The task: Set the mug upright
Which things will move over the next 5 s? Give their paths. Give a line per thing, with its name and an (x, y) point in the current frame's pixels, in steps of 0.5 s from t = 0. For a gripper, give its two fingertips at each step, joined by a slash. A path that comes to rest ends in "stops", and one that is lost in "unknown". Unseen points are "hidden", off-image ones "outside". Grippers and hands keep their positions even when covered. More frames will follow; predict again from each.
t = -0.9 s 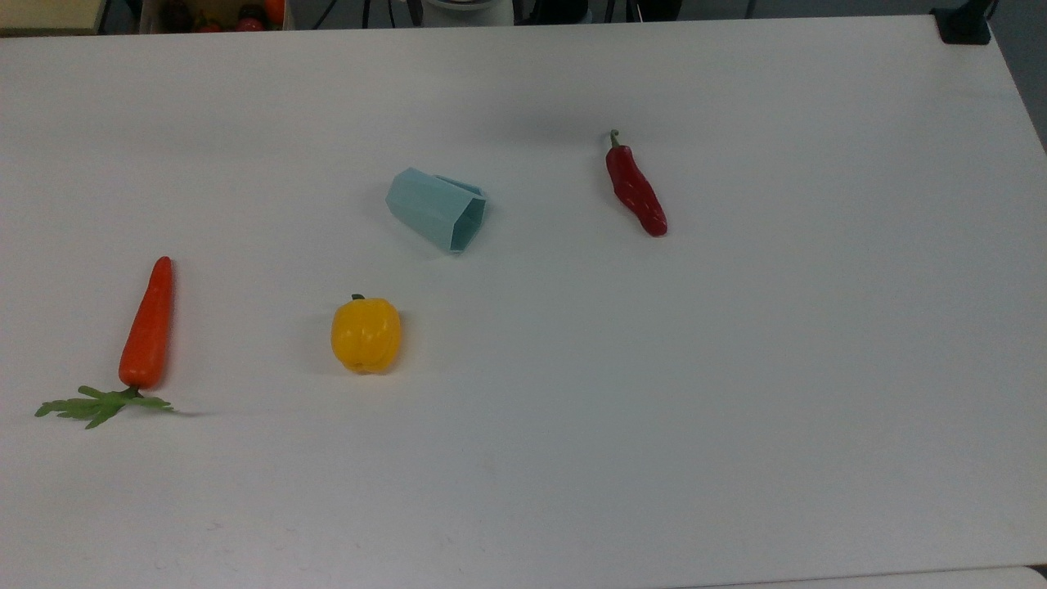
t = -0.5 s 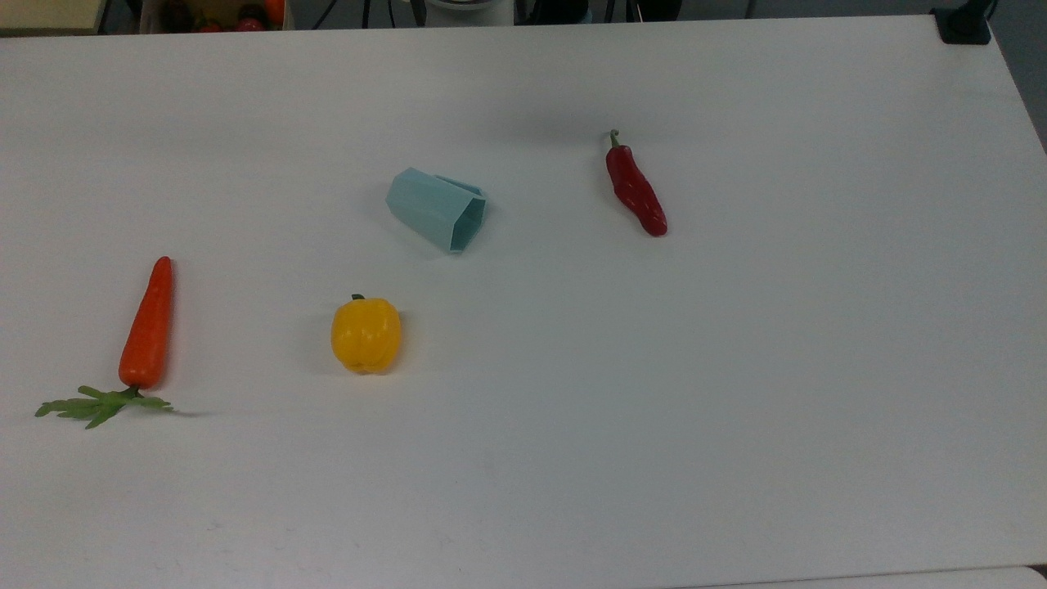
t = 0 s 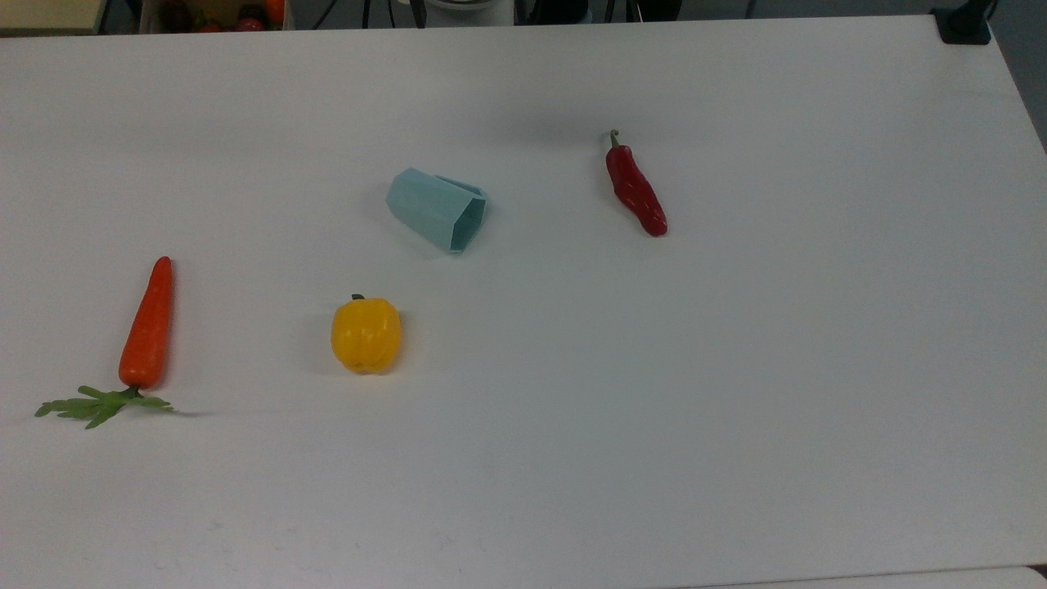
light blue faceted mug: (437, 209) (437, 209) (437, 209) (437, 209) (437, 209) (437, 209) (437, 209) (443, 206) (458, 192) (473, 183) (455, 192)
gripper: (426, 24)/(516, 19) (428, 51)/(514, 61) (472, 122)/(544, 160) (499, 189)/(558, 234) (473, 210)/(528, 255) (438, 197)/(492, 239) (414, 192)/(460, 223) (416, 194)/(430, 204) (424, 190)/(429, 192) (435, 192)/(441, 193) (421, 204)/(427, 204)

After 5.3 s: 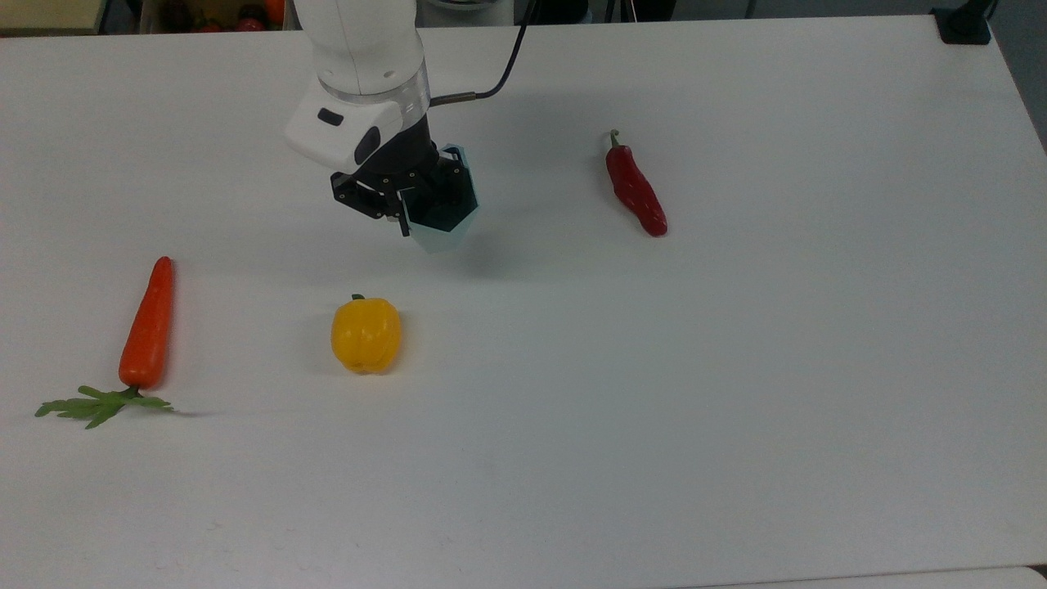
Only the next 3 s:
light blue faceted mug: (440, 200) (440, 188) (470, 207) (482, 226) stops
gripper: (408, 228)/(414, 226) (415, 219)/(420, 216) (449, 237)/(453, 234) (461, 258)/(466, 255) (443, 268)/(493, 238) (436, 182)/(509, 144) (415, 15)/(504, 6)

